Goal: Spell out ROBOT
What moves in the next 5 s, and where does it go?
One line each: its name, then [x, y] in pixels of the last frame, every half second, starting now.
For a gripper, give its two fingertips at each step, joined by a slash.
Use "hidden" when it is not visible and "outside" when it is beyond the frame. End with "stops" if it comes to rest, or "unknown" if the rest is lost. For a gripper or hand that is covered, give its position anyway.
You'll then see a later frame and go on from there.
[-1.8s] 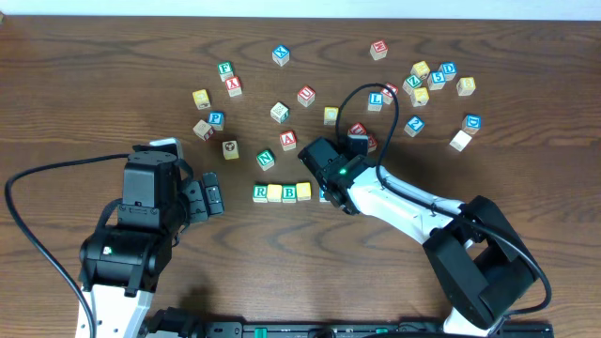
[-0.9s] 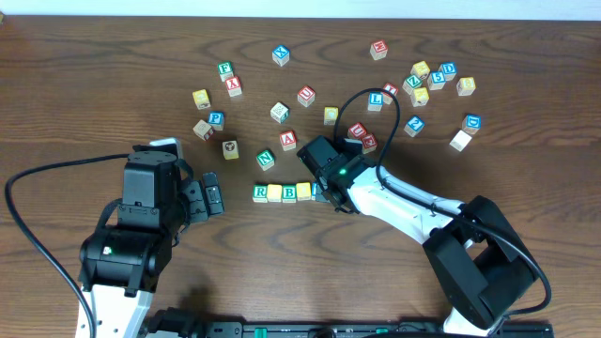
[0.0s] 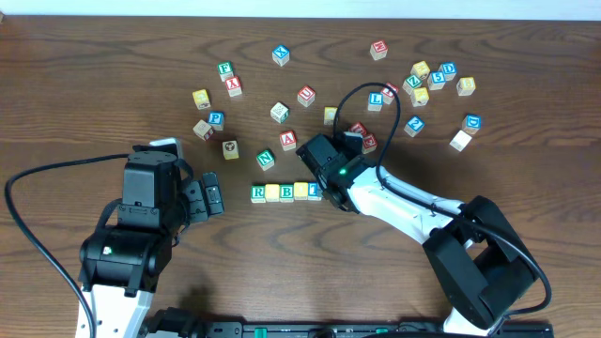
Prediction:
robot's right gripper: [333, 177]/[353, 179] [330, 159]/[330, 159] [306, 159]/[306, 159] [294, 170]/[294, 170] [301, 176]/[301, 176] [304, 179]/[304, 179] [299, 173]/[299, 173] [344, 163]/[344, 163] [342, 177]/[342, 177] [337, 181]/[337, 181] [333, 190]/[333, 190]

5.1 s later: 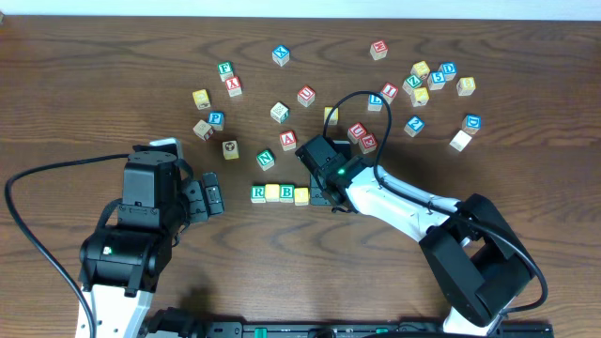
robot's right gripper: [332, 190]/[332, 190] [332, 187]/[332, 187] [328, 182]/[328, 182] [327, 182]/[327, 182] [329, 184]/[329, 184] [335, 192]/[335, 192] [335, 193]/[335, 193] [314, 209]/[314, 209] [302, 208]/[302, 208] stops

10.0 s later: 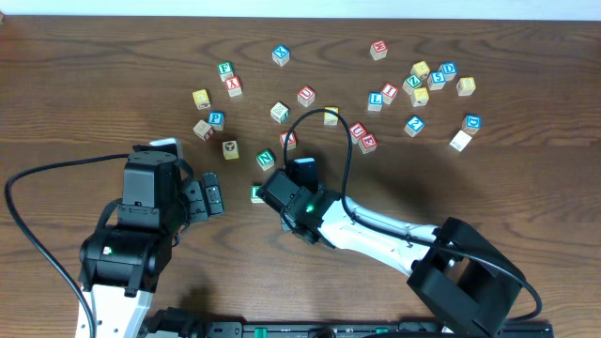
robot's left gripper: [160, 188]/[213, 180] [160, 188]/[213, 180] [160, 188]/[213, 180] [160, 188]/[213, 180] [160, 188]/[213, 180] [160, 188]/[213, 180] [160, 188]/[213, 180] [160, 188]/[213, 180] [161, 185]/[212, 177] [197, 182]/[198, 182] [223, 186]/[225, 186]
robot's right gripper: [303, 204]/[303, 204] [298, 210]/[298, 210] [300, 211]/[300, 211] [301, 198]/[301, 198] [322, 185]/[322, 185] [395, 171]/[401, 172] [393, 165]/[447, 176] stops

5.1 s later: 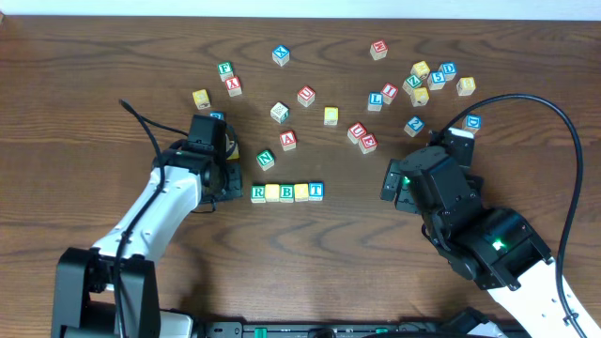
robot's left gripper: [227, 188]/[228, 188] [239, 194]/[241, 194] [241, 198]/[242, 198] [245, 199]/[246, 199] [251, 199]/[252, 199] [252, 196]/[254, 196] [253, 194]/[254, 194] [253, 192]/[255, 192] [254, 193]/[255, 193] [250, 196]/[252, 196] [240, 170]/[241, 170]

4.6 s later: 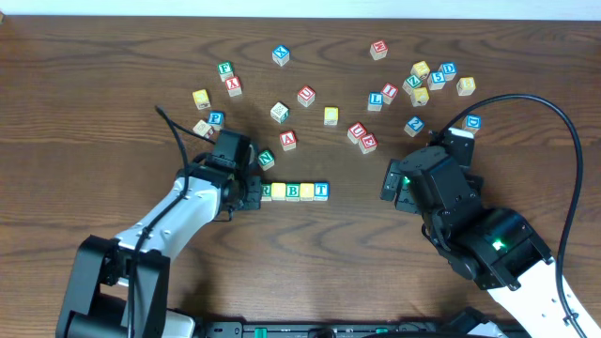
robot's left gripper: [247, 196]/[248, 196] [241, 167]/[243, 167] [262, 166]/[263, 166] [274, 169]/[275, 170] [276, 174]/[277, 174] [279, 175]/[280, 175] [278, 177]/[279, 177] [278, 178]/[279, 178] [279, 175]/[280, 175] [282, 166]/[283, 166] [282, 164]/[284, 164]

